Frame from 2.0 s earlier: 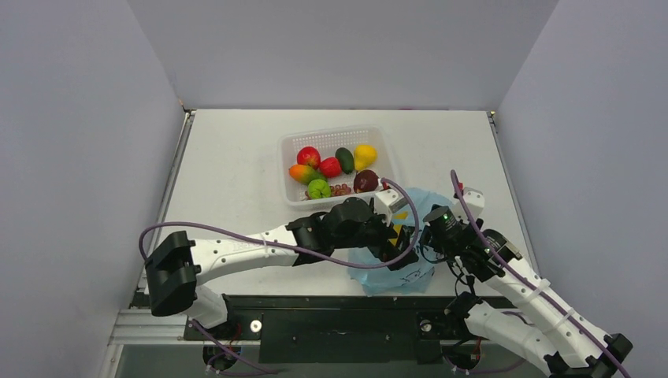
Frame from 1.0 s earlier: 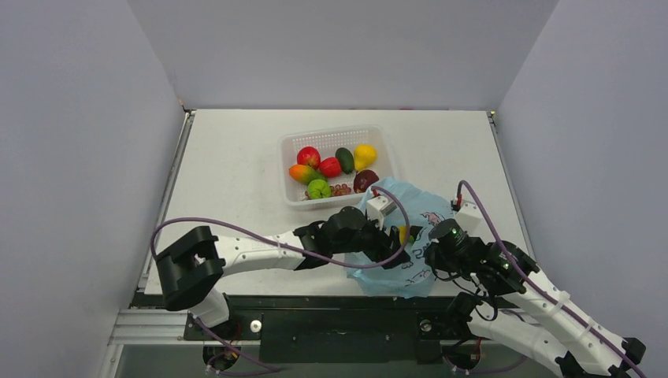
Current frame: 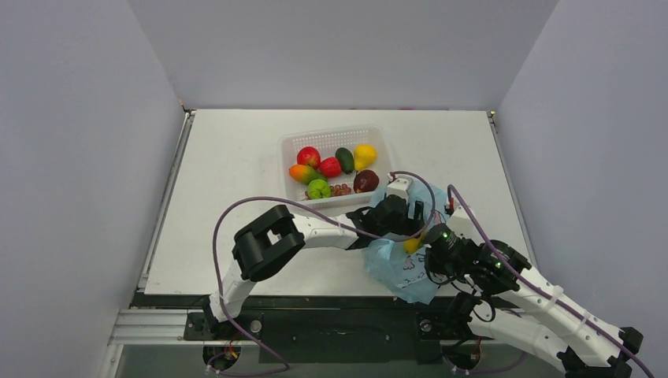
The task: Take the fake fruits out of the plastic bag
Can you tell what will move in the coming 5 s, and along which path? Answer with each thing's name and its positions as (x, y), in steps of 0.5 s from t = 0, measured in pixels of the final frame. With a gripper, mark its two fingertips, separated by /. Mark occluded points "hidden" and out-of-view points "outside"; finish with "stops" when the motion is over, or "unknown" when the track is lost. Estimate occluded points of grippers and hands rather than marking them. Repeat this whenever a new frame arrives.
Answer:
long yellow fake fruit: (413, 243) (411, 246) (413, 237) (415, 241) (409, 253) (403, 255) (400, 256) (405, 249) (415, 238) (424, 226) (392, 192)
robot's left gripper: (401, 217)/(424, 224) (408, 227)/(419, 232) (420, 229)/(429, 233) (428, 227)/(433, 229) (413, 226)/(422, 229) (398, 237)/(416, 251) (406, 237)/(417, 246) (397, 248)/(413, 264) (398, 250)/(411, 263) (410, 237)/(418, 246) (389, 215)/(396, 220)
robot's right gripper: (427, 258)/(427, 258) (427, 255)/(427, 255) (429, 252)/(429, 252) (432, 249)/(432, 249) (437, 245)/(437, 245) (431, 251)/(431, 251) (431, 251)/(431, 251) (432, 251)/(432, 251) (434, 253)/(434, 253) (434, 251)/(434, 251) (444, 244)/(444, 244)

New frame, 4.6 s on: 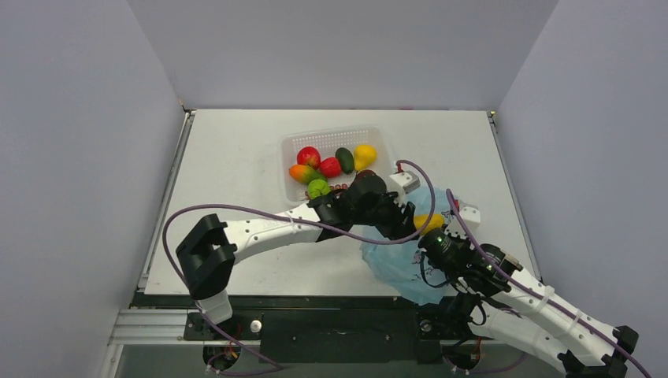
light blue plastic bag: (412, 245) (427, 239) (433, 236) (414, 238) (395, 240) (386, 246) (393, 255) (398, 254) stops
long yellow fake fruit: (427, 222) (378, 181) (341, 158) (343, 165) (345, 171) stops
robot's left gripper: (410, 227)/(418, 235) (376, 199)/(385, 204) (329, 169)/(340, 171) (327, 165)/(350, 166) (313, 173)/(338, 177) (322, 169)/(341, 182) (381, 231)/(394, 254) (380, 255)/(398, 274) (378, 241)/(396, 250) (382, 223)/(405, 232) (384, 211)/(410, 219)
robot's right gripper: (436, 249)/(436, 249) (447, 242)/(447, 242) (450, 241)/(450, 241) (451, 242)/(451, 242) (434, 235)/(434, 235) (401, 237)/(401, 237) (417, 257)/(417, 257) (420, 255)/(420, 255) (419, 254)/(419, 254) (409, 253)/(409, 253) (407, 253)/(407, 253)

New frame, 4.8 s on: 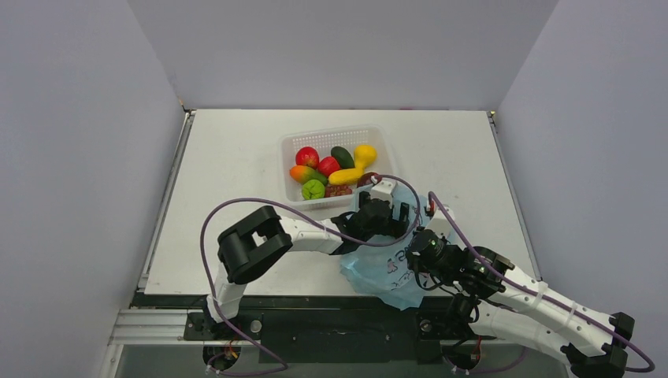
light blue plastic bag: (396, 250) (398, 250) (403, 246) (421, 231) (435, 230) (439, 232) (448, 231) (479, 225) (502, 221) stops
dark round fake fruit with green leaves: hidden hidden hidden (395, 246) (376, 215) (347, 183) stops
robot's left gripper: (382, 213)/(408, 221) (389, 214)/(410, 222) (400, 224)/(414, 233) (397, 243)/(406, 252) (374, 204)/(387, 212) (340, 163)/(356, 165) (331, 163)/(355, 164) (292, 171)/(320, 175) (258, 159)/(290, 162) (220, 149)/(254, 151) (185, 146)/(221, 147)
robot's right gripper: (407, 253)/(407, 253) (409, 252)/(409, 252) (415, 245)/(415, 245) (437, 232)/(437, 232) (443, 234)/(443, 234) (447, 235)/(447, 235) (448, 234)/(448, 234) (479, 220)/(479, 220) (475, 204)/(500, 217) (516, 198)/(549, 214) (550, 211)/(582, 230)

